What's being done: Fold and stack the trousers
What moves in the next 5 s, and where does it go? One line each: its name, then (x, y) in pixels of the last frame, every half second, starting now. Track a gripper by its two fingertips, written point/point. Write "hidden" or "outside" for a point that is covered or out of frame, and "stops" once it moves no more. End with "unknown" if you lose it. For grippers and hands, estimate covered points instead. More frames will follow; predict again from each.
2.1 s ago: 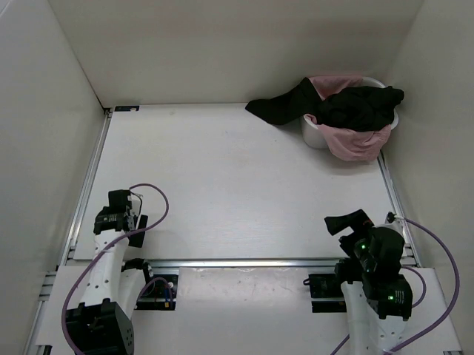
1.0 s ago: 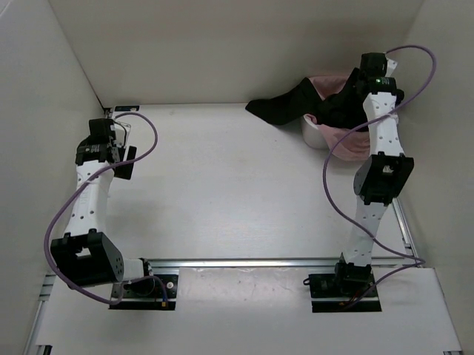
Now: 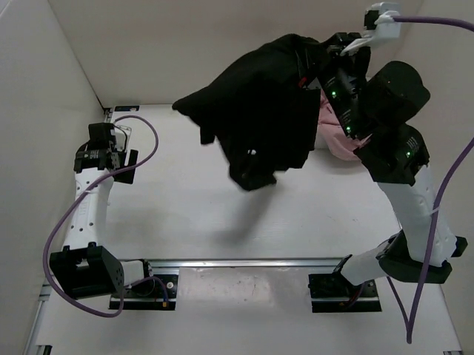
black trousers: (259, 107) (233, 214) (238, 213) (237, 214) (238, 210) (245, 183) (240, 198) (239, 203) (247, 211) (236, 219) (242, 228)
robot's left gripper: (98, 174)/(124, 178) (94, 169)/(122, 175) (170, 179)/(185, 198) (200, 239)/(204, 259) (199, 255)/(199, 255) (178, 168)/(178, 168) (146, 212)/(146, 213) (166, 156)/(180, 176) (224, 184)/(227, 190) (207, 180)/(207, 180) (175, 214)/(183, 232)
robot's right gripper: (296, 41)/(296, 41) (244, 134)/(256, 137) (278, 169)/(303, 175) (287, 184)/(309, 195) (286, 189)/(289, 191) (301, 218)/(302, 218) (293, 171)/(315, 183) (272, 155)/(292, 163) (296, 187)/(309, 196) (308, 204)/(308, 204) (316, 230)/(333, 245)

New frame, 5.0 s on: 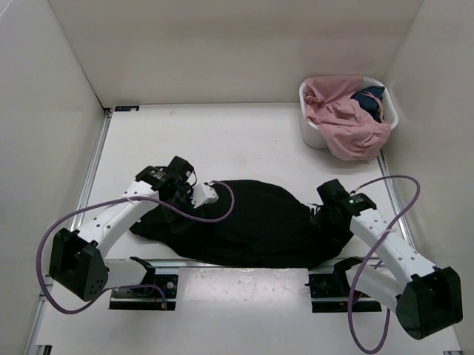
black trousers: (242, 228) (242, 228) (237, 217) (222, 159) (226, 164) (226, 177) (226, 177) (227, 178) (232, 184) (238, 198) (238, 198)
robot's left gripper: (176, 214)/(183, 232) (190, 198)/(200, 214) (208, 216)/(208, 216) (161, 108)/(161, 108) (158, 222)/(168, 235) (126, 202)/(145, 212) (124, 225)/(142, 231) (128, 215)/(128, 215) (90, 190)/(90, 190) (77, 217)/(77, 217) (80, 223)/(80, 223)
robot's right gripper: (317, 227)/(334, 241) (303, 202)/(321, 217) (293, 205)/(293, 205) (290, 119)/(290, 119) (307, 212)/(320, 222) (299, 179)/(317, 191) (288, 181)/(301, 186) (299, 166)/(299, 166) (315, 180)/(315, 180) (327, 208)/(336, 213) (324, 218)/(325, 219)

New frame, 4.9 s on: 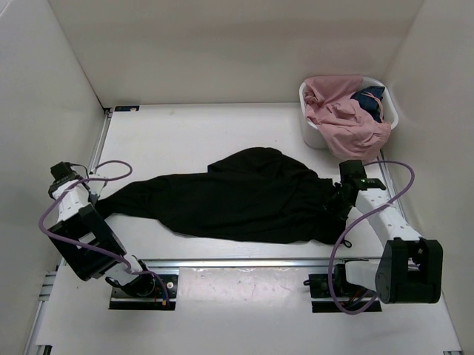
black trousers: (238, 200) (236, 188) (244, 181) (250, 194) (250, 194) (253, 194) (258, 199) (258, 199) (258, 199) (258, 196) (259, 183)
robot's left gripper: (80, 223)/(80, 223) (67, 201)/(67, 201) (71, 214)/(71, 214) (67, 225)/(82, 229) (90, 230)/(105, 230) (96, 233)/(106, 234) (89, 211)/(101, 212) (104, 222)/(112, 221) (93, 220)/(107, 219) (106, 224)/(106, 224) (70, 174)/(70, 174)
robot's right gripper: (323, 215)/(326, 217) (335, 165)/(335, 165) (354, 188)/(354, 188) (357, 207)/(357, 207) (360, 208)/(360, 208) (373, 209)/(373, 209) (379, 210)/(379, 210) (379, 211)/(379, 211) (379, 211)/(379, 211) (379, 210)/(379, 210) (401, 170)/(401, 170)

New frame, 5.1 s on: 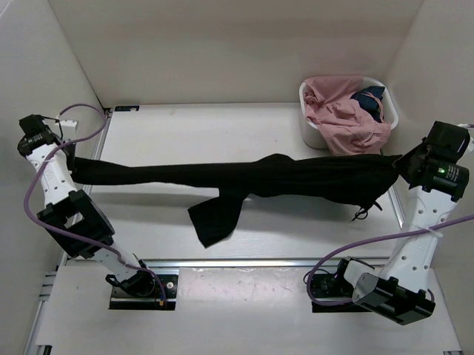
black trousers: (259, 182) (253, 201) (255, 204) (257, 205) (272, 155) (260, 204) (267, 215) (268, 226) (262, 223) (258, 217) (261, 214)
robot's left gripper: (69, 172)/(69, 172) (80, 191)/(80, 191) (96, 235)/(96, 235) (75, 218)/(75, 218) (93, 167)/(93, 167) (91, 221)/(91, 221) (73, 210)/(73, 210) (82, 233)/(82, 233) (80, 199)/(80, 199) (119, 120)/(119, 120) (130, 101)/(130, 101)
robot's right gripper: (402, 168)/(402, 168) (388, 194)/(388, 194) (381, 206)/(381, 206) (369, 197)/(369, 197) (404, 132)/(404, 132) (378, 219)/(378, 219) (402, 200)/(402, 200) (389, 230)/(403, 251) (290, 190)/(309, 189) (229, 242)/(237, 229) (205, 251)/(210, 230)

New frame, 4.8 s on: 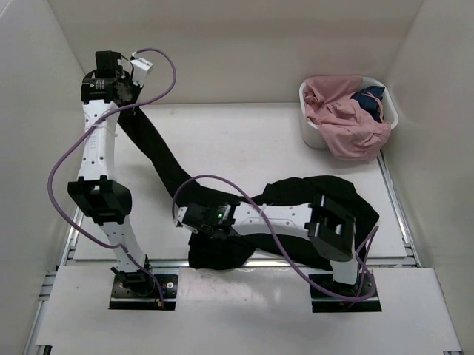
black trousers: (261, 214) (261, 214) (259, 211) (258, 200) (259, 198) (259, 198) (259, 205) (254, 217) (249, 225) stops
robot's left gripper: (131, 108)/(131, 108) (132, 101)/(132, 101) (132, 98)/(132, 98) (136, 93)/(136, 93) (135, 93)/(135, 93) (125, 96)/(125, 96) (71, 124)/(71, 124) (80, 237)/(80, 237) (79, 256)/(83, 258) (42, 233)/(61, 238) (78, 251)/(91, 253)
robot's right gripper: (214, 248)/(221, 229) (204, 260)/(208, 240) (206, 237)/(206, 237) (189, 191)/(202, 176) (217, 204)/(235, 188) (255, 223)/(256, 222) (282, 213)/(282, 213) (282, 245)/(282, 245) (273, 256)/(281, 253) (268, 240)/(289, 236) (255, 206)/(278, 202)

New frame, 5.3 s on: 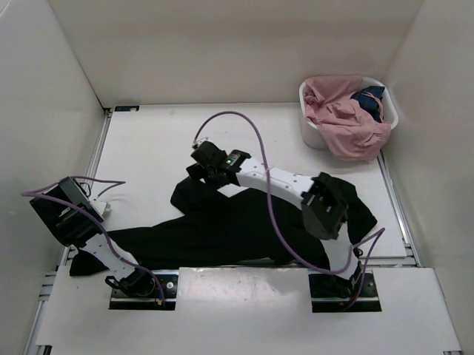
black trousers: (247, 226) (247, 221) (248, 216) (248, 214) (247, 214) (244, 214) (236, 215) (234, 215) (234, 215) (233, 213) (230, 209)
robot's left gripper: (86, 251)/(86, 251) (88, 229)/(88, 229) (88, 206)/(91, 206) (86, 167)/(102, 173) (180, 132)/(194, 143) (192, 154)/(192, 154) (142, 159)/(148, 161) (137, 146)/(152, 151) (162, 160)/(171, 164) (159, 161)/(159, 161) (101, 136)/(101, 136)
robot's right gripper: (202, 191)/(224, 180) (195, 192)/(198, 190) (187, 148)/(204, 144) (231, 150)/(256, 147) (345, 205)/(366, 223) (354, 214)/(365, 231) (352, 211)/(353, 213) (348, 199)/(361, 211) (353, 182)/(368, 197) (347, 195)/(351, 200) (365, 179)/(365, 179)

